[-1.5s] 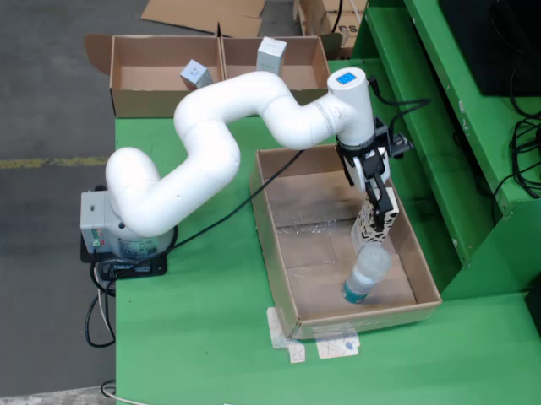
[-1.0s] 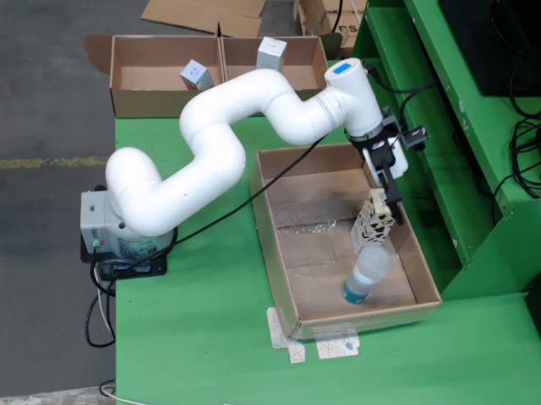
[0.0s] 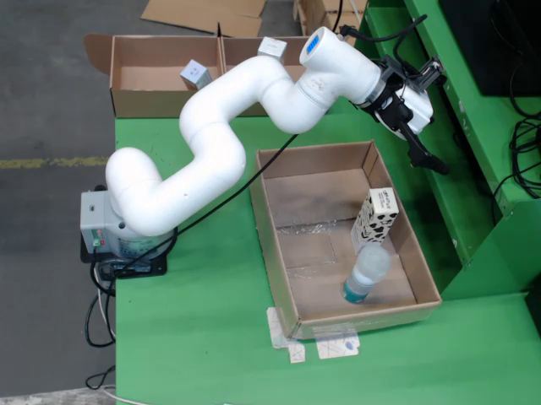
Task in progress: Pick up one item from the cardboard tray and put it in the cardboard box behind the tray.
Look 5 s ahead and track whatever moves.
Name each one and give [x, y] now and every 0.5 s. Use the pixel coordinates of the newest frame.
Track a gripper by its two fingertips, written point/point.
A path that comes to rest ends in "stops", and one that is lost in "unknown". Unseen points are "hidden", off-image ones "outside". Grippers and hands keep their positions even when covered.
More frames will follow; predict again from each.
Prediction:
black two-finger gripper: [447, 171]/[438, 166] [445, 175]/[435, 170] [442, 179]/[433, 173] [440, 183]/[431, 176] [439, 186]/[430, 179] [442, 180]/[433, 175] [441, 179]/[433, 174] [442, 179]/[434, 174] [443, 178]/[435, 174] [443, 180]/[434, 175] [436, 198]/[428, 191]

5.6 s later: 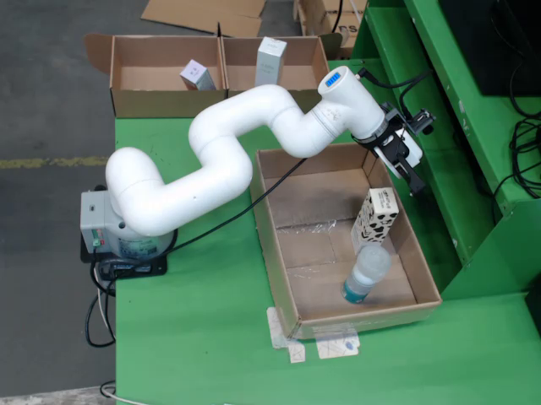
black two-finger gripper: [428, 203]/[419, 194] [428, 203]/[419, 194] [428, 203]/[419, 194] [428, 203]/[419, 194] [428, 203]/[419, 194] [428, 203]/[419, 194] [428, 204]/[419, 195] [425, 211]/[416, 201] [419, 221]/[411, 209] stops

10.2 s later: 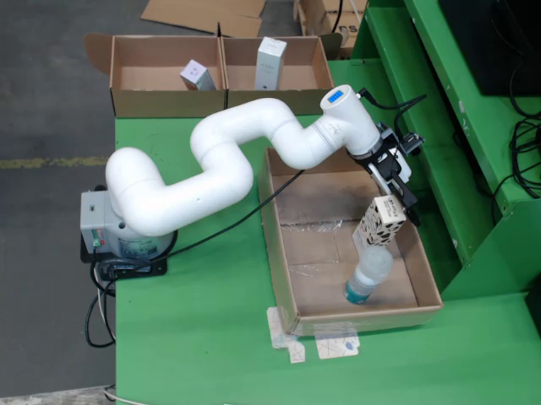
black two-finger gripper: [419, 224]/[411, 212] [419, 224]/[411, 212] [424, 218]/[412, 205] [431, 211]/[414, 196] [432, 211]/[414, 195] [433, 211]/[414, 195] [433, 211]/[414, 195] [433, 212]/[415, 196] [434, 213]/[416, 197] [432, 213]/[416, 198] [429, 213]/[416, 199]

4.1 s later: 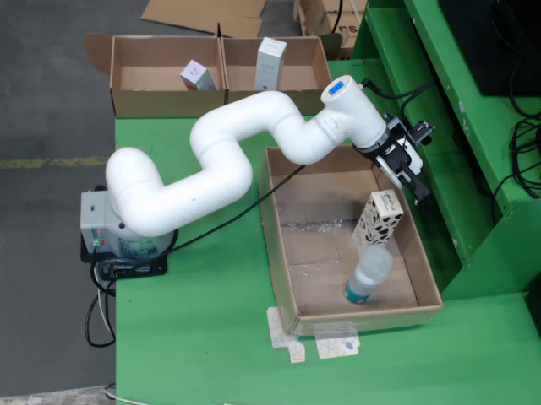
black two-finger gripper: [434, 213]/[416, 197] [431, 213]/[416, 198] [429, 213]/[416, 199] [426, 210]/[416, 199] [417, 202]/[409, 193] [397, 193]/[394, 184] [369, 192]/[371, 182] [346, 201]/[343, 197] [334, 209]/[328, 210] [342, 215]/[336, 213] [350, 230]/[348, 222]

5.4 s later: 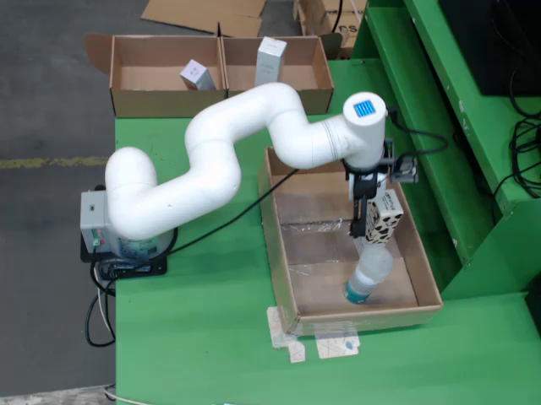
black two-finger gripper: [357, 237]/[356, 227] [407, 244]/[401, 231] [429, 247]/[417, 231] [429, 246]/[417, 230] [423, 244]/[411, 226] [413, 240]/[403, 221] [402, 236]/[393, 216] [386, 234]/[381, 215] [376, 233]/[374, 213] stops

